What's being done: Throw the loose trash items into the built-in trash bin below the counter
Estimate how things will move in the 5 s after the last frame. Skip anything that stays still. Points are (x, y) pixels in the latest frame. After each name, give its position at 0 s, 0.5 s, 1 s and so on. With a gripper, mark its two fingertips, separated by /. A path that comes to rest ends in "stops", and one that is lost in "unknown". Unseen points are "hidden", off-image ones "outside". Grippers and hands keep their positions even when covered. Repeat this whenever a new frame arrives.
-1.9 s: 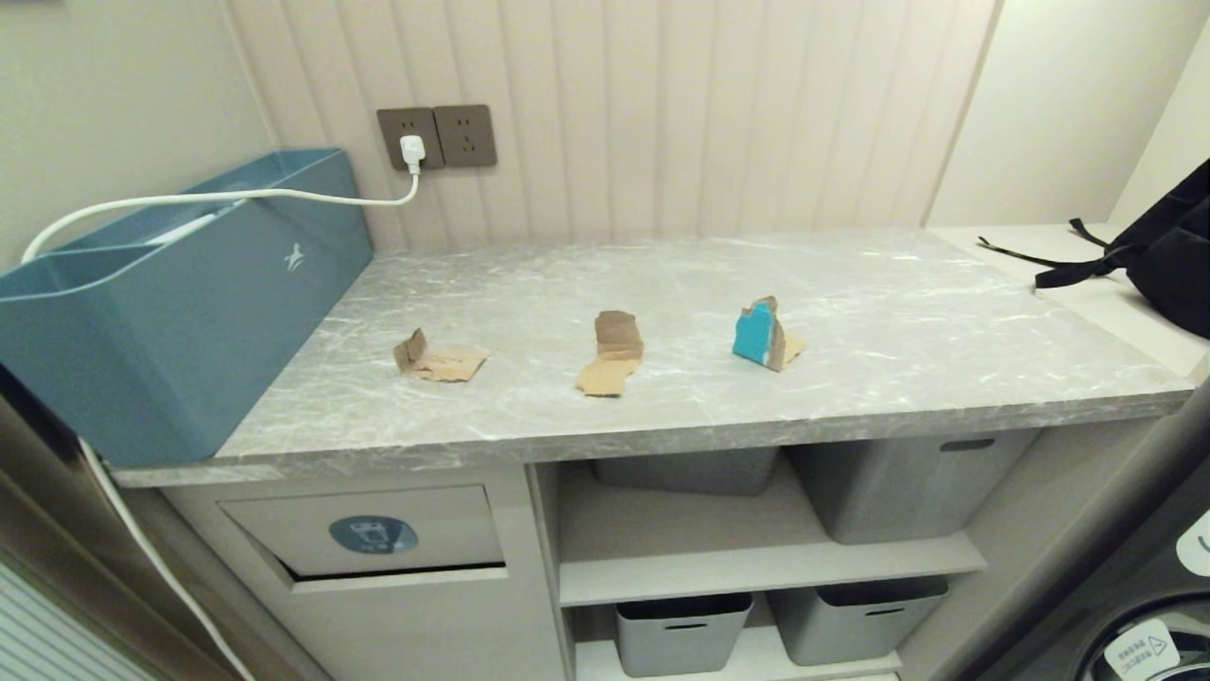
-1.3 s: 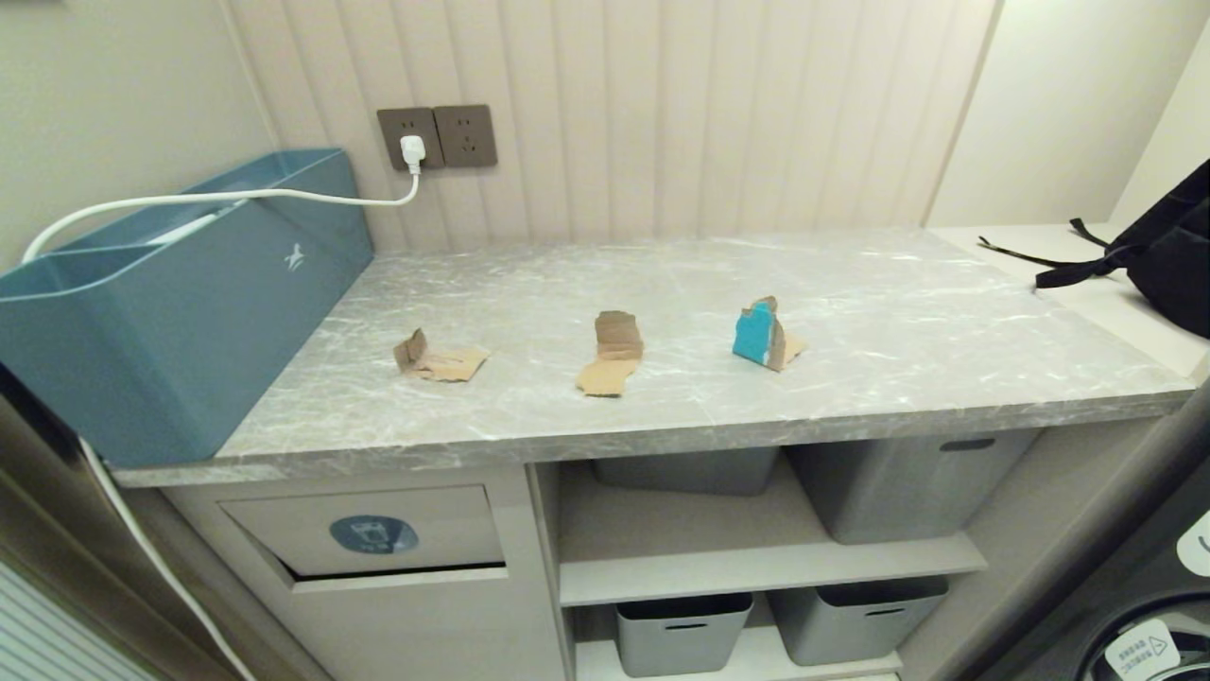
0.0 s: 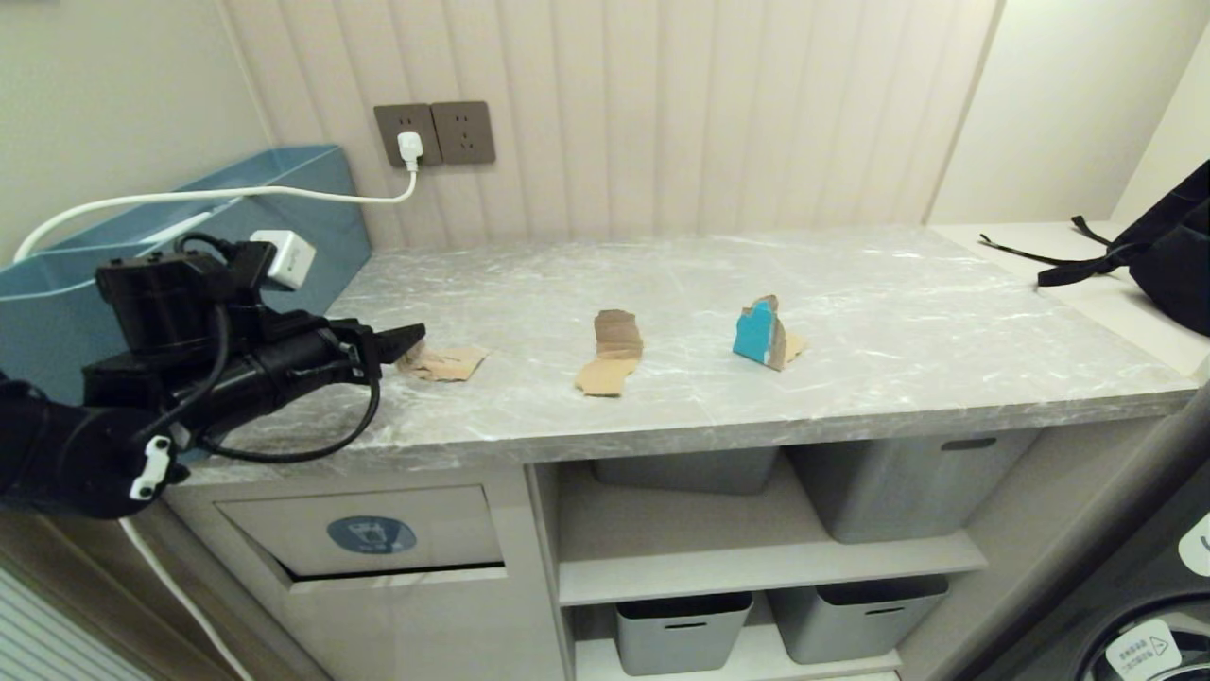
brown cardboard scrap: (437, 358) (436, 357) (420, 350) (369, 440) (319, 530) (282, 648) (289, 634) (324, 567) (356, 505) (378, 463) (390, 433)
blue and brown cardboard scrap: (764, 335) (764, 335) (764, 335) (766, 326) (768, 317) (777, 274) (792, 194) (802, 136) (805, 117) stops
trash bin flap with blue sticker: (372, 532) (372, 532) (372, 532) (369, 526) (365, 521) (349, 496) (323, 449) (306, 415) (301, 403) (302, 400) (304, 389)
robot's left gripper: (352, 319)/(422, 326) (366, 332)/(433, 343) (403, 340)/(406, 341) (397, 325)/(399, 325) (322, 393)/(324, 394) (244, 660)/(247, 661) (254, 630)/(257, 629) (301, 553)/(304, 553) (330, 490)/(332, 490) (360, 464)/(362, 464) (381, 423)/(382, 422)

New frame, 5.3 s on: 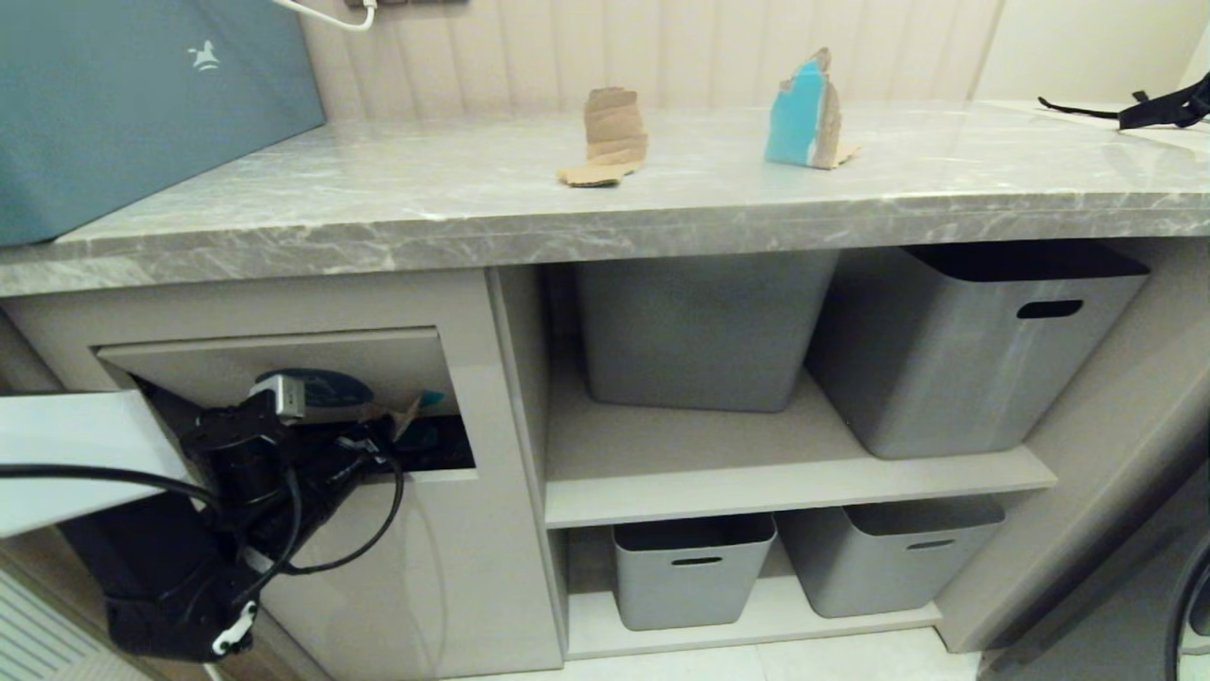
blue and brown cardboard scrap: (805, 117) (805, 117) (805, 117) (805, 117) (805, 117) (805, 117) (805, 117) (805, 117) (804, 126) (792, 187) (778, 263)
trash bin flap with blue sticker: (304, 382) (304, 382) (304, 389) (302, 401) (302, 401) (301, 403) (301, 403) (301, 403) (303, 407) (322, 443) (346, 488)
robot's left gripper: (383, 417)/(384, 417) (360, 426)/(382, 416) (343, 444)/(392, 422) (280, 477)/(350, 448) (172, 378)/(174, 377) (75, 357)/(78, 357) outside outside outside outside outside

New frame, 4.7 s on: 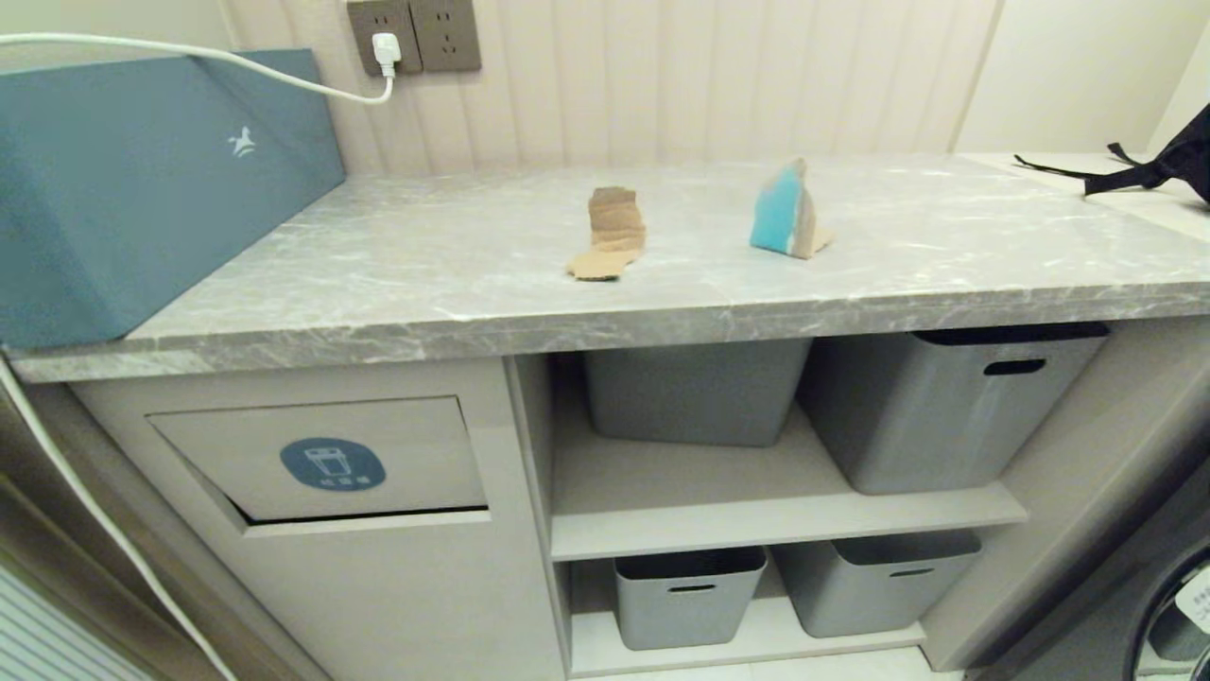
blue and brown cardboard scrap: (786, 214) (774, 288) (762, 345) (754, 387) stops
trash bin flap with blue sticker: (331, 460) (354, 502) (373, 537) (387, 563) stops
robot's right gripper: outside outside outside outside outside outside (885, 364)/(926, 334) (768, 348)/(816, 314) (741, 368)/(791, 333) (717, 367)/(767, 331) (737, 352)/(747, 345)

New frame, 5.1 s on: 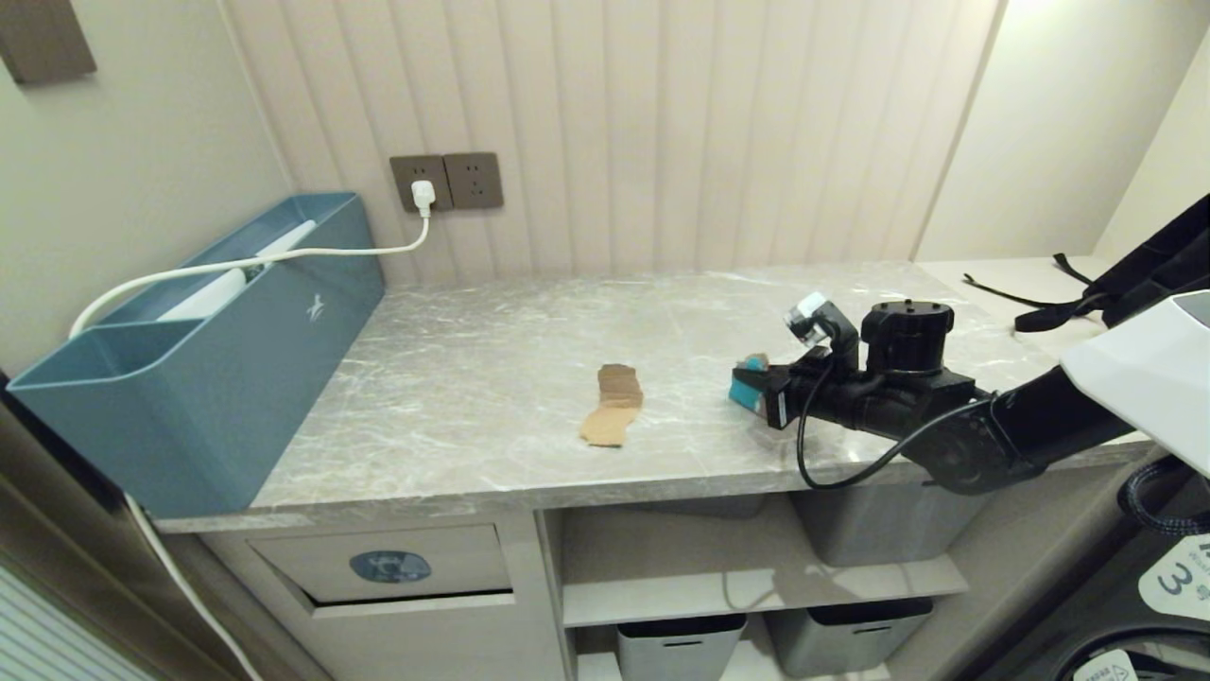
blue and brown cardboard scrap: (758, 388) (752, 347) (743, 329) (708, 318) (663, 312) (626, 316) (631, 320) (638, 322) stops
robot's left gripper: outside outside outside (365, 414)/(366, 414) (532, 406)/(534, 405) (586, 409)/(587, 409) (564, 383)/(580, 386) (543, 333)/(581, 330) (592, 337)/(639, 331) (639, 323)/(698, 300) (658, 323)/(715, 310)
robot's right gripper: (741, 349)/(744, 348) (742, 295)/(745, 295) (741, 257)/(744, 259) (728, 238)/(730, 241) (654, 216)/(656, 219) (618, 202)/(619, 207) (618, 205)/(619, 210) (623, 208)/(624, 214) (626, 199)/(627, 205) (618, 205)/(619, 211) (616, 204)/(617, 211)

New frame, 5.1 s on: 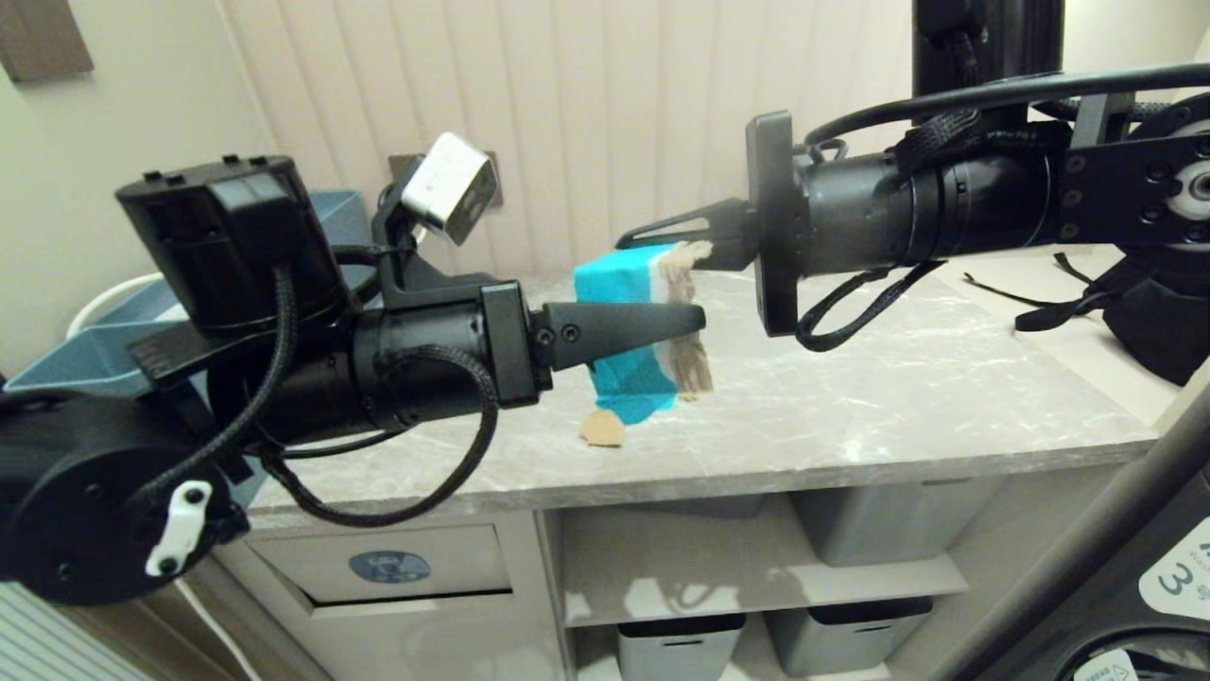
blue and brown cardboard scrap: (641, 329) (646, 326) (588, 322) (526, 318) (463, 314) (367, 372) (285, 451) (215, 529) (147, 601) (80, 672) (150, 626)
trash bin flap with blue sticker: (388, 564) (388, 564) (388, 564) (388, 564) (388, 564) (388, 564) (388, 564) (383, 555) (375, 540) (367, 525) (344, 483)
robot's left gripper: (662, 322)/(712, 312) (687, 327)/(689, 326) (687, 330)/(688, 330) (654, 351)/(656, 350) (504, 320)/(506, 320) (401, 356)/(403, 356) (335, 430)/(338, 430) (237, 549)/(240, 550) outside outside (181, 663)/(185, 663)
robot's right gripper: (616, 205)/(617, 212) (615, 211)/(616, 218) (615, 189)/(621, 235) (676, 127)/(684, 257) (902, 146)/(901, 155) (1083, 428)/(1086, 429) outside outside outside outside outside

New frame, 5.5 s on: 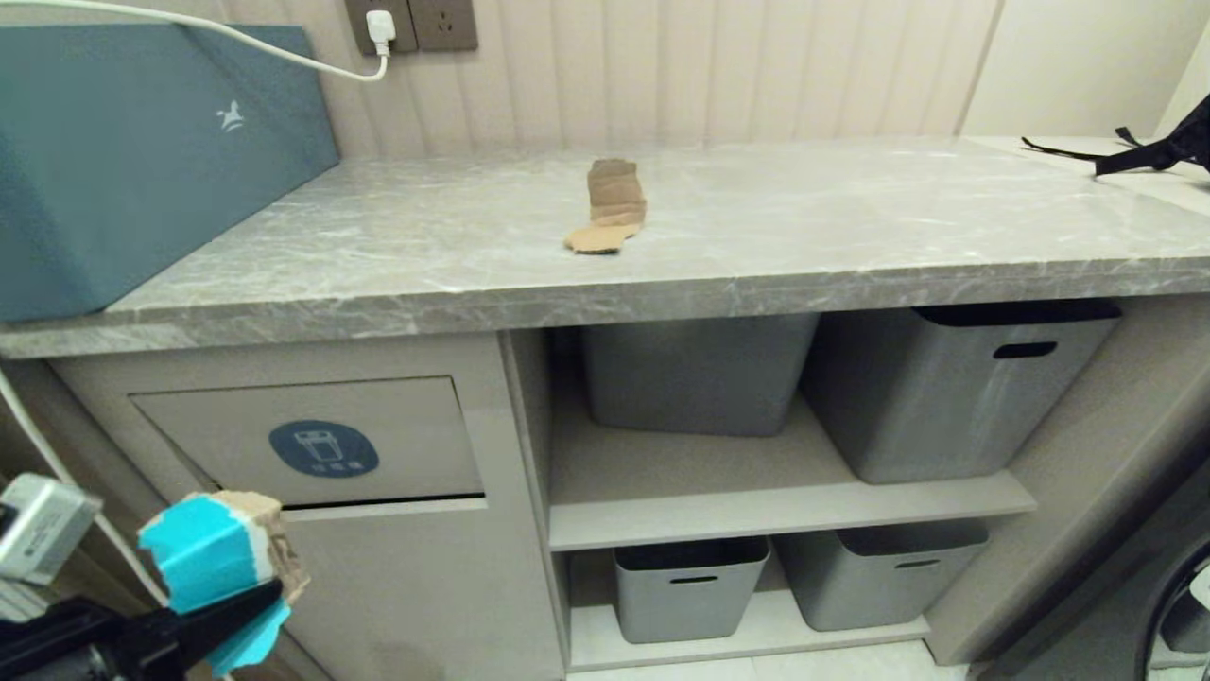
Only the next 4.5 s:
blue and brown cardboard scrap: (225, 575) (270, 569) (289, 541) (282, 526) (278, 509) (289, 482) (303, 455) (319, 441) (329, 446) (338, 473)
trash bin flap with blue sticker: (321, 443) (301, 405) (301, 403) (301, 403) (301, 403) (301, 403) (302, 394) (304, 382) (304, 380) (304, 391)
robot's left gripper: (273, 571)/(277, 571) (309, 570)/(312, 571) (327, 539)/(330, 539) (332, 547)/(335, 546) (308, 504)/(310, 503) (318, 499)/(321, 499) (335, 457)/(338, 457) (349, 434)/(352, 434) (358, 436)/(361, 435) (342, 437)/(384, 422)

